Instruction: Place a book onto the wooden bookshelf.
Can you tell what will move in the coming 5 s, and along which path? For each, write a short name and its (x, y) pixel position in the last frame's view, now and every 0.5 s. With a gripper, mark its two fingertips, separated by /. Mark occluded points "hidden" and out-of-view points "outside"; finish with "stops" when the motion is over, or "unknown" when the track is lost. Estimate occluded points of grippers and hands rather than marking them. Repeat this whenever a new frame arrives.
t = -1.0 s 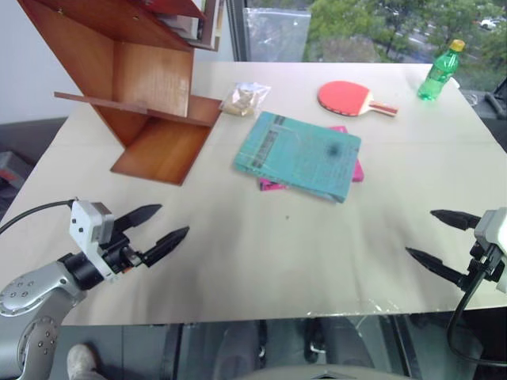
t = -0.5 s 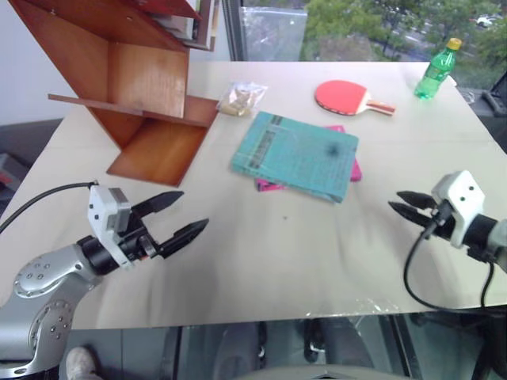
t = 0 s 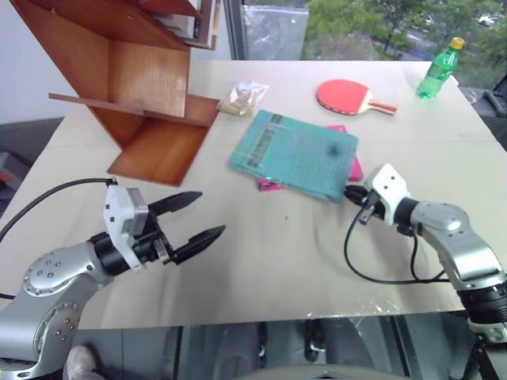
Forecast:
teal book: (295, 153) (275, 150) (273, 150) (272, 150) (273, 149) (275, 142) (289, 149) (288, 154) (284, 156) (281, 156) (279, 156)
pink book: (307, 157) (307, 157) (308, 157) (307, 157) (310, 156) (308, 162) (325, 160) (324, 161) (320, 161) (317, 161) (314, 161)
left gripper: (202, 193)/(226, 226) (204, 194)/(227, 221) (227, 180)/(230, 177) (250, 155)/(257, 145) (253, 154)/(257, 147) (256, 147)/(261, 141) (269, 155)/(273, 148) (268, 161)/(273, 152) (263, 162)/(269, 152) (259, 162)/(264, 153) (256, 161)/(260, 154)
right gripper: (345, 188)/(343, 192) (312, 187)/(309, 192) (326, 193)/(318, 211) (355, 165)/(332, 208) (371, 176)/(346, 221) (367, 149)/(338, 196) (363, 141)/(333, 186) (366, 144)/(335, 187) (367, 147)/(337, 191) (368, 150)/(338, 193) (368, 152)/(340, 195)

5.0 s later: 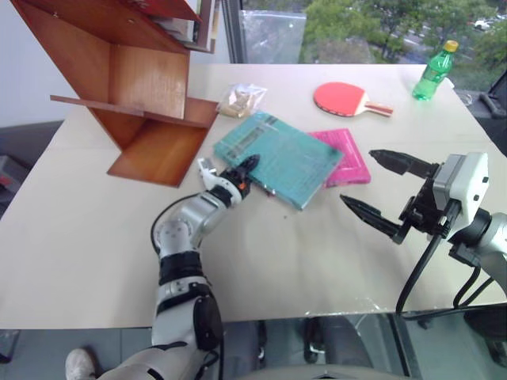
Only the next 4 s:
teal book: (279, 156) (269, 150) (273, 60) (176, 58) (143, 97) (133, 97) (123, 96) (120, 96) (117, 96)
left gripper: (256, 161)/(260, 154) (245, 159)/(248, 153) (250, 63)/(255, 53) (141, 70)/(141, 52) (139, 103)/(139, 89) (174, 124)/(176, 113) (210, 144)/(213, 137) (241, 148)/(244, 143) (241, 148)/(244, 145)
right gripper: (368, 152)/(340, 195) (368, 152)/(340, 195) (369, 146)/(341, 188) (360, 134)/(334, 177) (346, 118)/(321, 167) (344, 124)/(321, 174) (342, 130)/(322, 180) (347, 138)/(326, 188) (355, 152)/(331, 197)

